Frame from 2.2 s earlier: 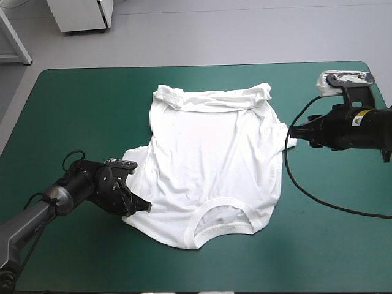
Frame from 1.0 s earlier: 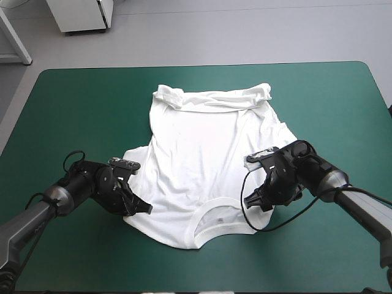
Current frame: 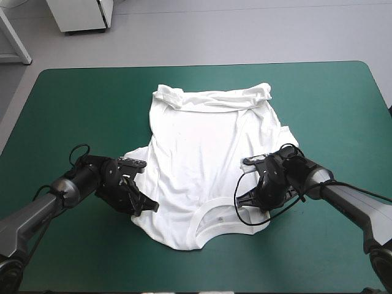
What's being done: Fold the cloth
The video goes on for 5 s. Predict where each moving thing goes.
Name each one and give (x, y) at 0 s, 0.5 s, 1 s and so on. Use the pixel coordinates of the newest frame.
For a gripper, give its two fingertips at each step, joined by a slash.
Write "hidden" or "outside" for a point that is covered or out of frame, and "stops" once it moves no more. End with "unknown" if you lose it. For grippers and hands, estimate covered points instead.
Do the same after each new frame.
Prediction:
white T-shirt: (211, 167) (220, 127) (225, 84) (221, 106) (225, 131) (230, 145) (231, 150) stops
left gripper: (138, 213)/(140, 209) (111, 118)/(111, 114) (62, 12)/(63, 9) (78, 5)/(80, 1) (121, 6)/(122, 2) (157, 53)/(157, 50) (163, 77)/(163, 74) (174, 87)/(176, 77) (171, 79)/(172, 64) (139, 57)/(141, 38) (110, 83)/(114, 58)
right gripper: (264, 209)/(263, 206) (308, 117)/(307, 114) (362, 10)/(361, 6) (344, 9)/(344, 6) (301, 16)/(301, 12) (279, 61)/(279, 58) (275, 80)/(275, 77) (272, 90)/(272, 78) (282, 68)/(282, 49) (306, 48)/(308, 21) (326, 112)/(327, 82)

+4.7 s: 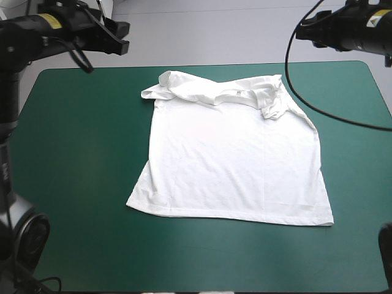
white T-shirt: (232, 151) (232, 151) (232, 151) (232, 151) (232, 151) (232, 151) (232, 151) (232, 151) (233, 151) (233, 150) (229, 132)
left gripper: (124, 48)/(127, 27) (103, 100)/(108, 74) (125, 153)/(128, 133) (141, 191)/(143, 175) (142, 198)/(143, 186) (137, 196)/(138, 193) (137, 196)/(139, 193) (139, 196)/(141, 193) (144, 196)/(145, 193) (152, 189)/(153, 186) (147, 147)/(148, 144)
right gripper: (315, 45)/(318, 15) (332, 146)/(332, 117) (330, 150)/(330, 122) (329, 155)/(328, 127) (331, 163)/(329, 136) (330, 183)/(328, 159) (322, 208)/(320, 191) (321, 213)/(320, 203) (321, 216)/(320, 211) (320, 216)/(319, 212) (325, 158)/(324, 155)

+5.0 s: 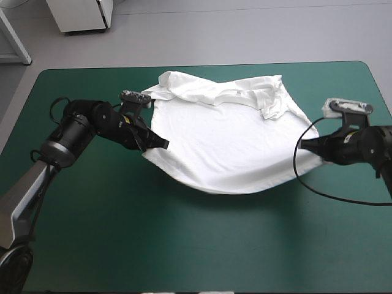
white T-shirt: (229, 132) (236, 106) (230, 115) (225, 124) (221, 123) (221, 81) (219, 78) (218, 100) (225, 121) (223, 152) (222, 170)
left gripper: (147, 148)/(148, 144) (137, 77)/(137, 73) outside outside outside (146, 4)/(146, 1) (148, 36)/(148, 33) (149, 91)/(150, 88) (140, 157)/(142, 154) (123, 224)/(125, 221) (116, 261)/(117, 257)
right gripper: (325, 159)/(324, 155) (347, 80)/(347, 76) outside outside outside (311, 17)/(311, 13) (303, 53)/(303, 49) (293, 112)/(293, 109) (303, 178)/(302, 175) (318, 230)/(318, 226) (325, 262)/(325, 257)

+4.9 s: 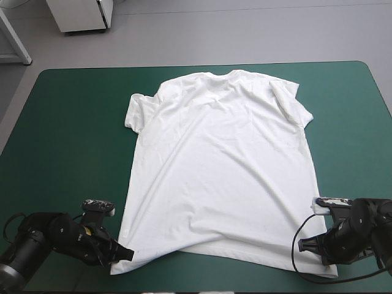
left gripper: (115, 261)/(116, 257) (120, 262)/(121, 253) (119, 226)/(117, 209) (127, 180)/(126, 164) (142, 150)/(142, 135) (147, 147)/(146, 134) (148, 143)/(148, 138) (148, 142)/(149, 139) (148, 142)/(149, 139) (145, 130)/(145, 127) (140, 115)/(141, 112)
right gripper: (325, 262)/(325, 258) (325, 259)/(324, 248) (326, 217)/(324, 196) (334, 185)/(333, 158) (337, 175)/(337, 147) (340, 174)/(340, 147) (338, 170)/(337, 144) (315, 147)/(314, 127) (297, 139)/(296, 122) (299, 127)/(298, 114) (304, 113)/(304, 105)

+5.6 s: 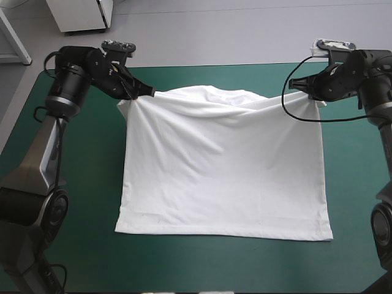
white T-shirt: (224, 159) (216, 126) (216, 106) (218, 81) (217, 92) (214, 144) (214, 172) (214, 181) stops
left gripper: (135, 97)/(137, 94) (113, 54)/(114, 50) (97, 45)/(98, 41) (110, 33)/(111, 29) (121, 79)/(122, 76) (124, 184)/(125, 181) (117, 232)/(118, 229) (112, 237)/(114, 232) (109, 226)/(111, 217) (106, 215)/(109, 201) (106, 209)/(109, 194)
right gripper: (311, 97)/(311, 94) (330, 74)/(330, 70) (338, 43)/(338, 39) (328, 33)/(328, 29) (313, 79)/(313, 76) (305, 179)/(304, 176) (312, 225)/(312, 222) (314, 226)/(314, 221) (312, 202)/(313, 193) (310, 178)/(312, 165) (309, 165)/(311, 149)

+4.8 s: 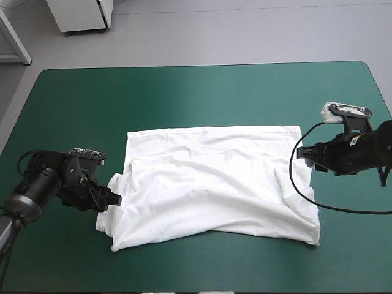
left gripper: (104, 209)/(107, 193) (109, 209)/(111, 195) (112, 208)/(114, 199) (116, 200)/(117, 197) (129, 188)/(130, 185) (152, 193)/(153, 190) (162, 197)/(163, 185) (155, 198)/(157, 181) (139, 212)/(141, 194) (125, 235)/(127, 217) (123, 238)/(124, 222)
right gripper: (309, 165)/(311, 149) (309, 165)/(311, 149) (310, 166)/(312, 150) (313, 166)/(315, 150) (314, 166)/(315, 150) (315, 167)/(317, 151) (315, 167)/(317, 151) (316, 167)/(318, 151) (317, 167)/(318, 151) (317, 167)/(319, 151) (319, 175)/(320, 157)

